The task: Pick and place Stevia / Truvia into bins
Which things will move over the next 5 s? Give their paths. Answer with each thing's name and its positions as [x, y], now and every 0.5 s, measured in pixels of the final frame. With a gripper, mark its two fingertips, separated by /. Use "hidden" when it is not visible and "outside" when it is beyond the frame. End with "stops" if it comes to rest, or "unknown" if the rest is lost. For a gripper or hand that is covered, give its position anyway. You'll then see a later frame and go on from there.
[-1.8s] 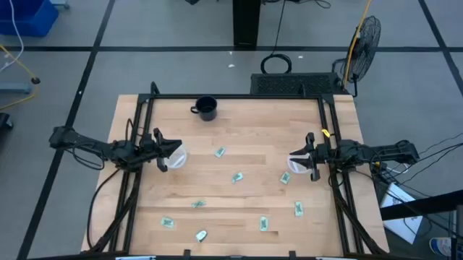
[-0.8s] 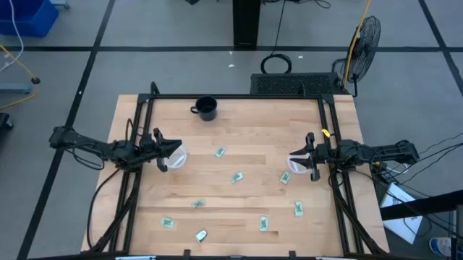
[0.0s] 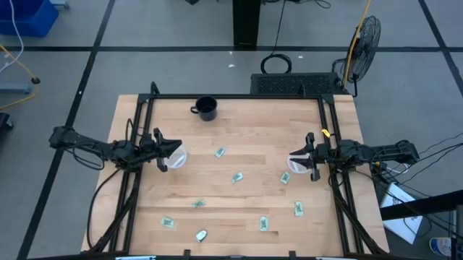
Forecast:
robot's left gripper: [182, 142]/[182, 143] [182, 142]/[182, 143] [182, 142]/[182, 143] [182, 142]/[182, 143] [183, 143]/[183, 144] [194, 134]/[195, 136] [214, 141]/[217, 147] [219, 147]/[221, 151] [212, 146]/[212, 146] [174, 152]/[174, 152] [173, 154]/[176, 157]
robot's right gripper: [290, 159]/[290, 155] [290, 159]/[290, 155] [290, 159]/[290, 155] [293, 156]/[292, 152] [299, 150]/[299, 146] [295, 144]/[294, 140] [266, 161]/[266, 157] [265, 166]/[265, 162] stops

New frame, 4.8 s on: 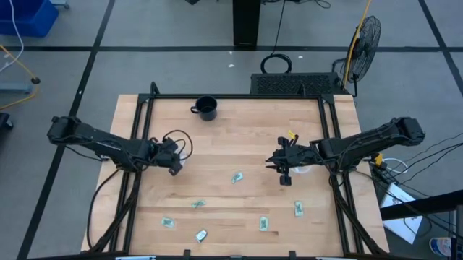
green sweetener packet: [237, 177] [237, 177] [237, 177] [254, 170] [271, 163] [297, 160] hidden hidden hidden [298, 165] [298, 165]
robot's left gripper: [172, 155]/[174, 156] [177, 148]/[180, 153] [183, 140]/[186, 145] stops
robot's right gripper: [265, 166]/[265, 162] [248, 175]/[247, 167] [238, 181]/[238, 173] [240, 176]/[239, 173] [259, 160]/[259, 160] [305, 160]/[305, 160] [302, 165]/[303, 162] [290, 169]/[290, 165] [281, 187]/[280, 182] stops

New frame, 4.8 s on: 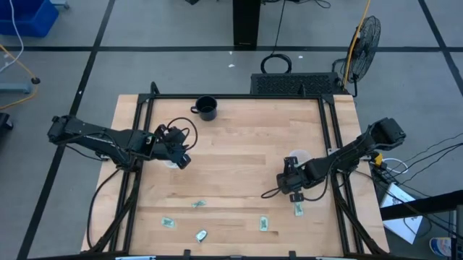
robot's left gripper: [185, 140]/[189, 145] [185, 140]/[189, 145] [185, 140]/[189, 145] [185, 139]/[189, 143] [188, 147]/[191, 152] [201, 175]/[202, 181] [202, 193]/[201, 199] [202, 193]/[201, 199] [202, 197]/[201, 203] [204, 192]/[204, 192] [178, 152]/[179, 153]
robot's right gripper: [284, 185]/[283, 179] [275, 186]/[274, 185] [290, 157]/[291, 157] [295, 161]/[295, 160] [298, 162]/[298, 161] [294, 165]/[297, 160] [287, 166]/[289, 161] [275, 168]/[277, 163] stops

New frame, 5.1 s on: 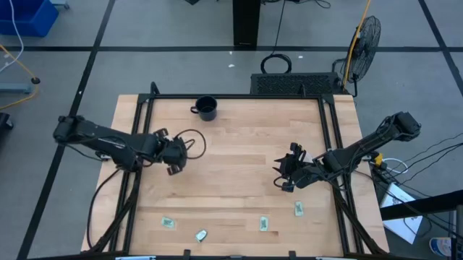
robot's left gripper: [176, 150]/[176, 150] [177, 155]/[178, 157] [184, 155]/[185, 158] [178, 206]/[178, 209] [167, 223]/[167, 226] [166, 218]/[166, 221] [177, 207]/[178, 210] [191, 193]/[191, 197] [184, 189]/[185, 195] [182, 189]/[182, 195] [180, 177]/[180, 177]
robot's right gripper: [273, 167]/[274, 161] [272, 167]/[274, 161] [269, 169]/[270, 163] [268, 167]/[268, 161] [257, 136]/[259, 131] [253, 137]/[255, 131] [253, 136]/[255, 131] [250, 141]/[252, 135] [250, 145]/[251, 140] stops

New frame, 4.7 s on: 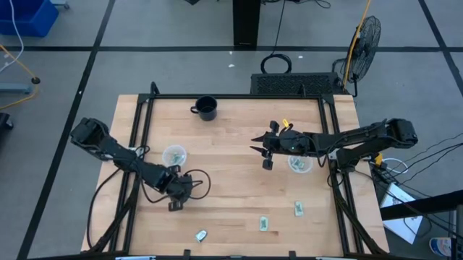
green sweetener packet: [263, 224] [263, 224] [263, 224] [263, 224] [263, 224] [263, 223] [263, 223] [264, 207] [267, 189] hidden hidden
robot's left gripper: [183, 191]/[183, 191] [168, 157]/[168, 157] [168, 152]/[168, 153] [173, 153]/[174, 155] [175, 149]/[177, 155] [205, 141]/[206, 148] [208, 141]/[209, 148] stops
robot's right gripper: [250, 145]/[251, 139] [251, 146]/[252, 140] [252, 154]/[253, 149] [252, 161]/[253, 156] [255, 190]/[254, 184] [258, 226]/[257, 220] [262, 224]/[261, 217] [261, 205]/[261, 201] [259, 197]/[259, 197] [289, 152]/[289, 152] [299, 157]/[299, 156]

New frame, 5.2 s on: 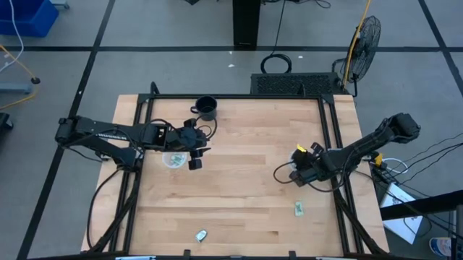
green sweetener packet: [298, 209] hidden hidden hidden hidden hidden [247, 160] [239, 147] [236, 142] [236, 140] hidden
robot's left gripper: [210, 140]/[211, 148] [208, 141]/[209, 148] [206, 141]/[207, 148] [206, 141]/[207, 148] [205, 141]/[207, 148] [204, 141]/[206, 148] [197, 142]/[199, 149] [224, 145]/[225, 152] [235, 138]/[237, 145] [234, 134]/[236, 141] [235, 137]/[235, 138]
robot's right gripper: [295, 160]/[297, 158] [281, 173]/[283, 168] [299, 209]/[303, 207] [299, 208]/[302, 206] [299, 206]/[300, 205] [266, 186]/[266, 186] [244, 155]/[244, 155] [237, 143]/[237, 143] [237, 139]/[237, 139] stops

